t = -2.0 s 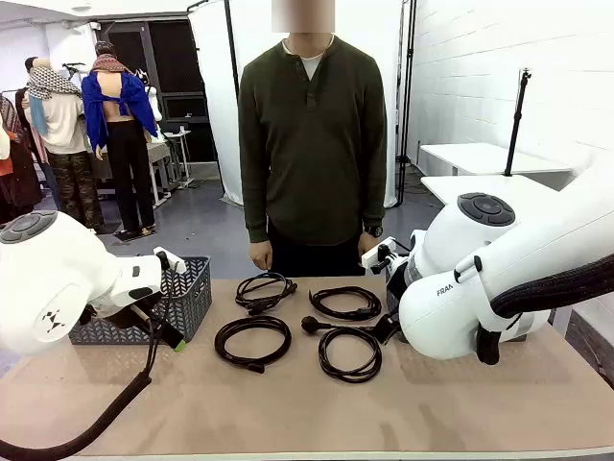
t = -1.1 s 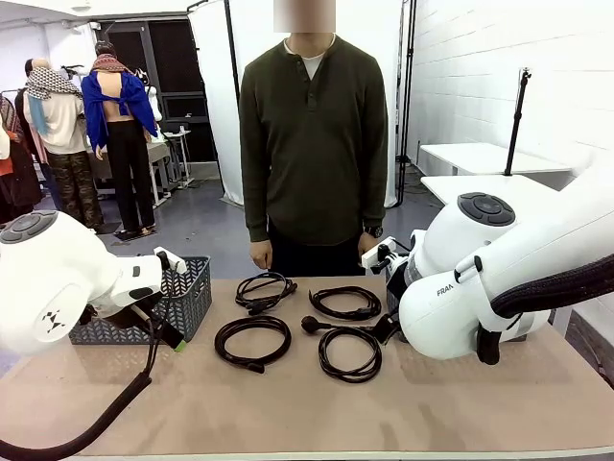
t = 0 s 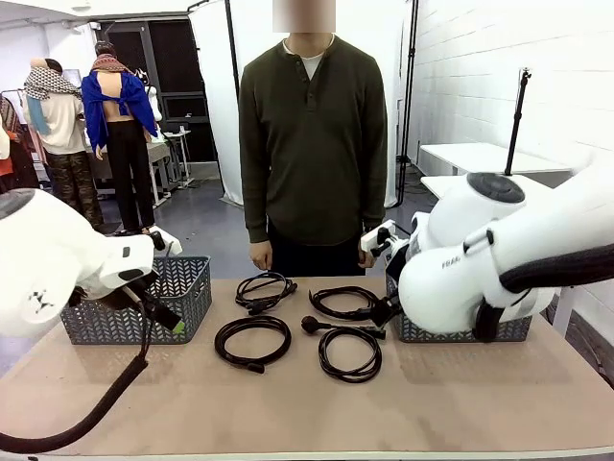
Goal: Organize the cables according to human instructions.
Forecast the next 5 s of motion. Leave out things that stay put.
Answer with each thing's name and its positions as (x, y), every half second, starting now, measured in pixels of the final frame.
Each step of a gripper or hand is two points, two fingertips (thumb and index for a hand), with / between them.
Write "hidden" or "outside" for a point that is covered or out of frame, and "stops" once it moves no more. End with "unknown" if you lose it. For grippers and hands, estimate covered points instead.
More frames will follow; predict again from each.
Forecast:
hand on the left: (270, 267)/(264, 269) (270, 267)/(264, 269) (272, 267)/(266, 269) (273, 267)/(268, 269) (275, 267)/(270, 269) (283, 263)/(278, 265) (289, 260)/(283, 262) (285, 262)/(279, 264) (276, 266)/(270, 268) (267, 268)/(262, 270) (267, 269)/(261, 271)
hand on the right: (361, 262)/(366, 266) (361, 261)/(364, 266) (380, 256)/(388, 260) (398, 251)/(412, 254) (417, 246)/(436, 248) (417, 247)/(439, 249) (417, 248)/(441, 251) (416, 247)/(441, 251) (414, 247)/(442, 251) (418, 247)/(444, 251) (419, 248)/(444, 251)
robot's left gripper: (180, 331)/(152, 312) (164, 319)/(145, 297) (138, 305)/(129, 282) stops
robot's right gripper: (408, 304)/(378, 325) (413, 276)/(387, 297) (419, 260)/(399, 283) (418, 260)/(400, 283) (420, 260)/(401, 283) (420, 260)/(401, 283) (420, 260)/(402, 283) (421, 260)/(402, 283) (418, 257)/(404, 285) (400, 259)/(396, 284) (378, 269)/(379, 294)

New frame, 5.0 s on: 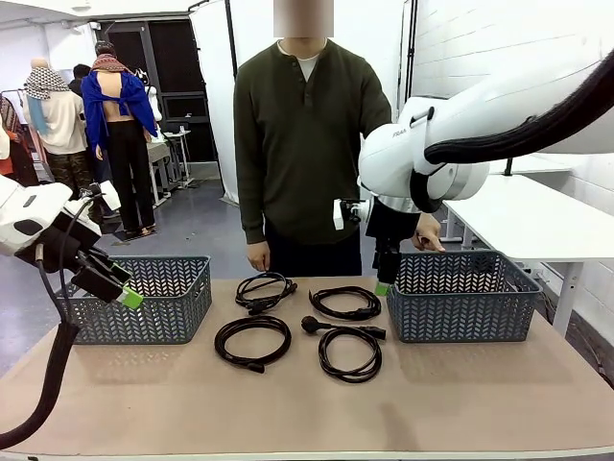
robot's right gripper: (378, 269)/(379, 294) (377, 268)/(378, 293) (374, 272)/(376, 297) (366, 288)/(368, 312) (353, 302)/(353, 325) (354, 316)/(355, 339) (357, 321)/(359, 345) (355, 320)/(357, 344) (352, 320)/(354, 342) (349, 326)/(351, 347) (351, 328)/(353, 349)

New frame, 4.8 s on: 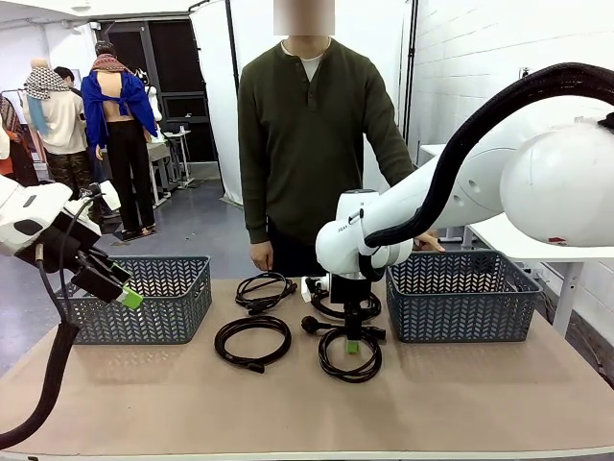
coiled black power cord with round plug: (346, 350) (346, 351) (347, 353) (346, 352) (342, 336) (370, 299) (419, 276) (442, 268) (442, 268) (446, 266) (448, 264)
hand on the right: (417, 248)/(444, 251) (417, 248)/(444, 251) (416, 248)/(444, 251) (416, 248)/(444, 251) (409, 248)/(434, 251) (378, 253)/(387, 256) (364, 257)/(369, 260) stops
robot's right gripper: (351, 328)/(352, 349) (350, 331)/(351, 346) (350, 335)/(351, 340) (350, 337)/(350, 340) (343, 313)/(343, 315) (371, 274)/(371, 277) (420, 253)/(421, 255) (441, 244)/(441, 246) (439, 243)/(440, 246) (441, 243)/(442, 245) (452, 238)/(454, 240)

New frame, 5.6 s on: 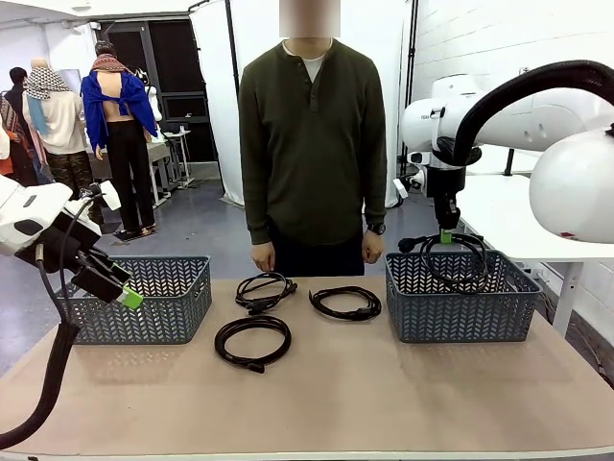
coiled black power cord with round plug: (449, 260) (445, 261) (442, 272) (444, 283) (445, 294) (446, 305) stops
robot's right gripper: (445, 239)/(446, 241) (441, 242)/(442, 245) (439, 253)/(440, 255) (438, 254)/(441, 260) (437, 244)/(443, 255) (437, 241)/(443, 254) (437, 241)/(443, 254) (438, 227)/(441, 238) (421, 232)/(418, 245) (400, 262)/(396, 282) (388, 276)/(384, 300)

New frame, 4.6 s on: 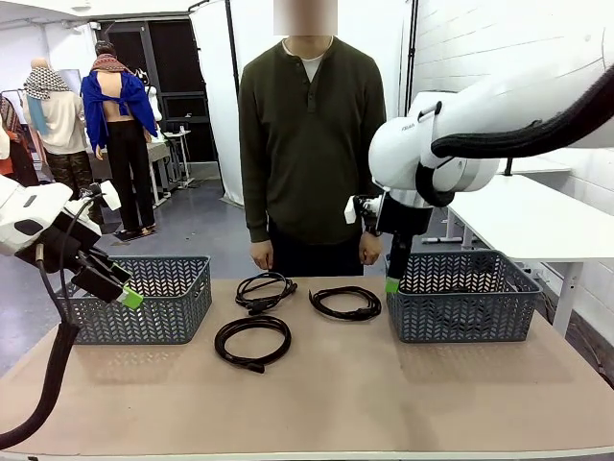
hand on the left: (270, 267)/(264, 269) (263, 267)/(258, 269) (255, 266)/(250, 270) (227, 266)/(220, 270) (181, 244)/(159, 248) (186, 248)/(163, 255) stops
hand on the right: (362, 261)/(366, 265) (361, 261)/(365, 265) (360, 261)/(364, 265) (360, 262)/(364, 266) (366, 262)/(370, 266) (380, 259)/(385, 263) (387, 259)/(391, 263) (376, 261)/(381, 265) (359, 261)/(363, 265) stops
robot's left gripper: (137, 303)/(128, 281) (137, 303)/(128, 281) (137, 303)/(128, 281) (137, 303)/(128, 281) (137, 303)/(128, 281) (137, 303)/(128, 281) (137, 303)/(128, 281) (138, 304)/(129, 282) (176, 320)/(176, 292) (201, 344)/(214, 312) (201, 350)/(216, 318)
robot's right gripper: (396, 267)/(391, 289) (388, 276)/(384, 300) stops

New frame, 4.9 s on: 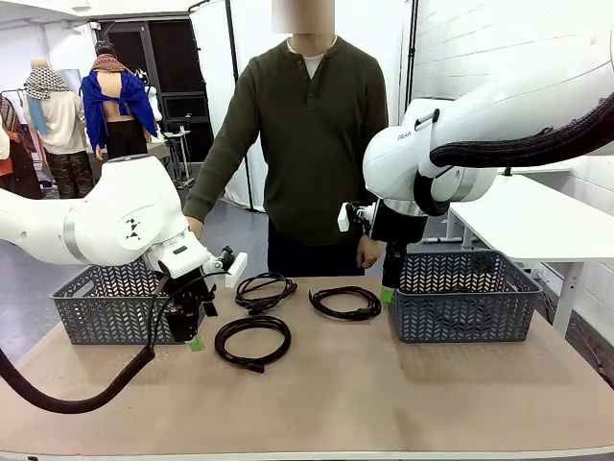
tightly coiled black cable: (252, 343) (252, 343) (252, 343) (252, 343) (252, 343) (252, 343) (252, 343) (251, 343) (247, 342) (243, 341) (243, 334)
robot's left gripper: (200, 350)/(215, 318) (202, 350)/(217, 318) (207, 353)/(225, 321) (212, 356)/(231, 329) (217, 358)/(236, 331) (221, 363)/(239, 336) (221, 368)/(239, 340) (221, 373)/(239, 345) (224, 374)/(237, 354) (228, 370)/(233, 362) (231, 367)/(233, 363)

